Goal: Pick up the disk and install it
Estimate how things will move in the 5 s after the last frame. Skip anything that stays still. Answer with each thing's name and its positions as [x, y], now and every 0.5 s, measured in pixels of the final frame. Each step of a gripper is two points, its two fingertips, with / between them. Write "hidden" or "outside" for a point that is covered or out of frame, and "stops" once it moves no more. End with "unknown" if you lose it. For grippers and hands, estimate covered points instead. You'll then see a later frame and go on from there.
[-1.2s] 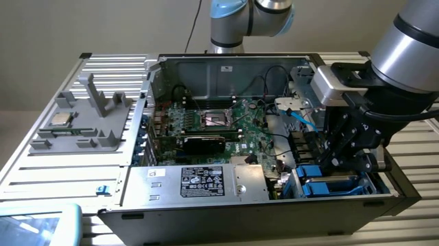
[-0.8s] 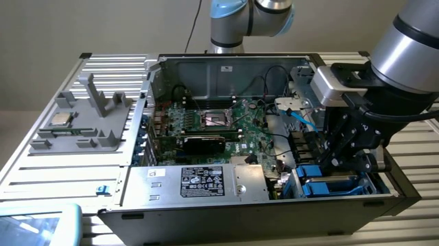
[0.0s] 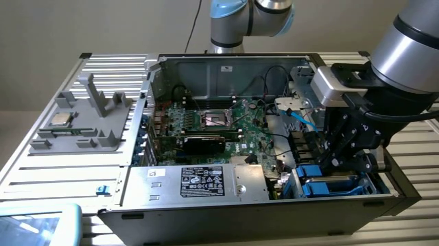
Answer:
gripper: [327, 162]/[328, 165] [327, 163]/[329, 166] [327, 163]/[329, 166] [327, 164]/[329, 167] [327, 164]/[329, 167] [327, 164]/[329, 167] [327, 163]/[330, 168] [327, 158]/[332, 169] [333, 152]/[338, 163] [343, 145]/[349, 157] [346, 143]/[353, 155]

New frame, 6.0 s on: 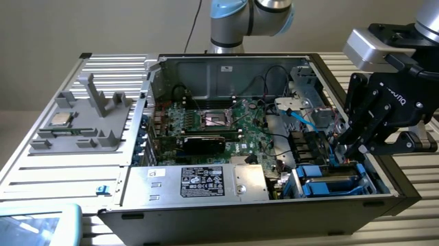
gripper: [346, 143]/[353, 155] [346, 144]/[352, 154] [349, 149]/[349, 149] stops

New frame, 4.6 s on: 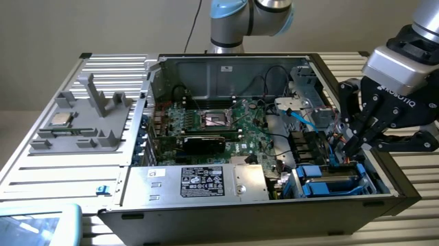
gripper: [351, 151]/[351, 151] [351, 151]/[351, 151] [351, 151]/[352, 151] [352, 151]/[352, 152] [352, 151]/[352, 151] [352, 151]/[352, 151] [349, 146]/[349, 146] [347, 143]/[348, 143] stops

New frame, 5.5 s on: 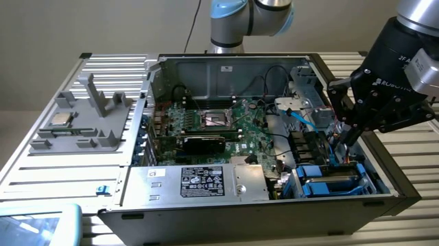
gripper: [347, 140]/[347, 140] [346, 139]/[347, 139] [346, 138]/[347, 139] [346, 138]/[347, 138] [347, 138]/[348, 138] [349, 137]/[350, 137] [349, 137]/[350, 137] [351, 142]/[352, 142] [349, 144]/[349, 144] [347, 150]/[348, 150] [345, 152]/[345, 152]

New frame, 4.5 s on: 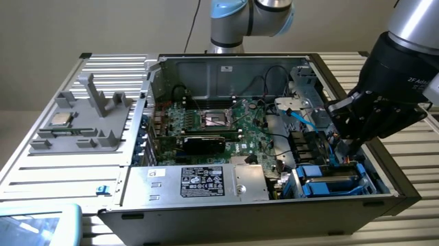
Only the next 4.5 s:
gripper: [347, 150]/[348, 150] [345, 152]/[345, 152] [342, 156]/[343, 156] [340, 159]/[340, 159] [338, 161]/[338, 161] [340, 160]/[340, 160] [343, 160]/[343, 160] [342, 160]/[342, 160] [345, 148]/[345, 148] [341, 133]/[342, 133]

